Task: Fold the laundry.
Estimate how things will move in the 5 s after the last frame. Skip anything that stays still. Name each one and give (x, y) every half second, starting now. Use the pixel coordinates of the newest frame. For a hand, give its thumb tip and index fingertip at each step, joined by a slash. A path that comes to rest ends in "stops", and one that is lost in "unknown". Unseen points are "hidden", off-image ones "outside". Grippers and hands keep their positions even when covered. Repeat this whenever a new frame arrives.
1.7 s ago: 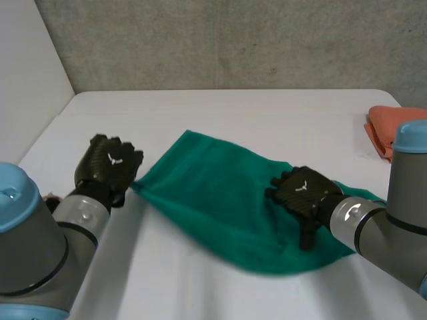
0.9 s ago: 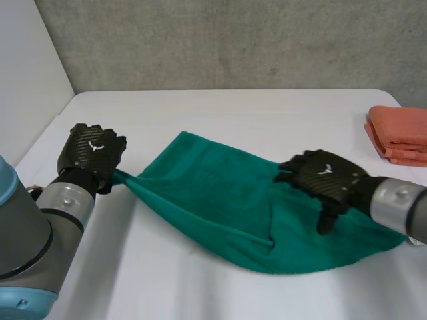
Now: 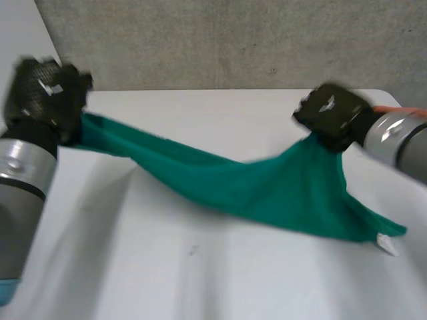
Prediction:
green towel: (246, 184) (223, 206) (213, 218) (213, 223) (213, 219) (213, 85) (213, 108) (213, 201) (213, 210) (212, 185) (212, 185)
left robot hand: (77, 125)/(89, 83) (97, 152)/(109, 119) (106, 169)/(119, 139) (107, 179)/(121, 149) (110, 173)/(123, 147) (72, 50)/(73, 21) (94, 122)/(99, 97) (98, 256)/(118, 229) (102, 230)/(119, 203) (121, 135)/(127, 109) (111, 157)/(119, 92)
right robot hand: (319, 139)/(297, 118) (345, 172)/(327, 154) (355, 200)/(336, 179) (356, 224)/(332, 198) (352, 196)/(335, 180) (364, 48)/(354, 29) (341, 122)/(329, 104) (354, 238)/(328, 219) (347, 212)/(323, 191) (312, 135)/(300, 113) (336, 197)/(313, 147)

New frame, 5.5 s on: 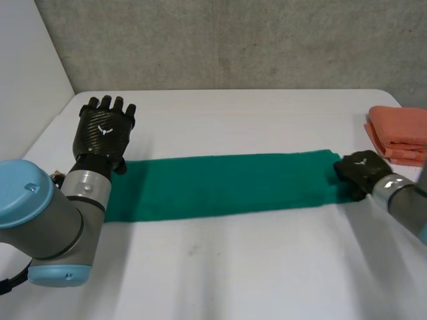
green towel: (218, 185) (255, 193) (234, 195) (225, 201) (224, 200) (219, 199) (215, 212) (216, 213) (216, 213) (216, 213) (213, 209)
left robot hand: (122, 171)/(131, 106) (120, 172)/(129, 106) (127, 171)/(138, 105) (146, 173)/(161, 108) (149, 175)/(164, 109) (135, 166)/(143, 97) (175, 197)/(186, 132) (183, 236)/(194, 175) (185, 190)/(210, 124) (209, 159)/(246, 84) (211, 170)/(250, 97)
right robot hand: (351, 193)/(336, 171) (318, 188)/(296, 160) (240, 187)/(212, 149) (276, 220)/(255, 178) (266, 224)/(252, 197) (206, 219)/(178, 196) (258, 212)/(236, 157) (261, 228)/(241, 179) (264, 216)/(243, 161) (236, 252)/(213, 195) (230, 241)/(211, 198)

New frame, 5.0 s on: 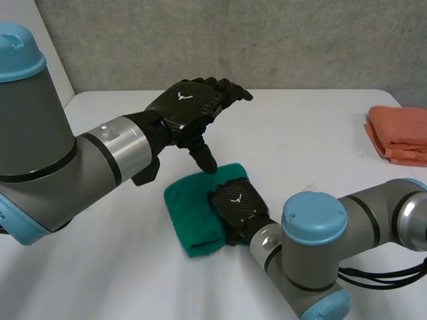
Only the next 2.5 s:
green towel: (213, 209) (211, 197) (308, 161) (357, 105) (404, 116) (408, 128)
left robot hand: (211, 170)/(250, 97) (212, 171)/(250, 97) (211, 172)/(250, 100) (202, 175)/(236, 107) (199, 173)/(232, 103) (199, 173)/(232, 105)
right robot hand: (230, 241)/(211, 198) (229, 216)/(216, 187) (324, 172)/(312, 147) (372, 97)/(359, 71) (426, 129)/(420, 99) (426, 139)/(424, 108)

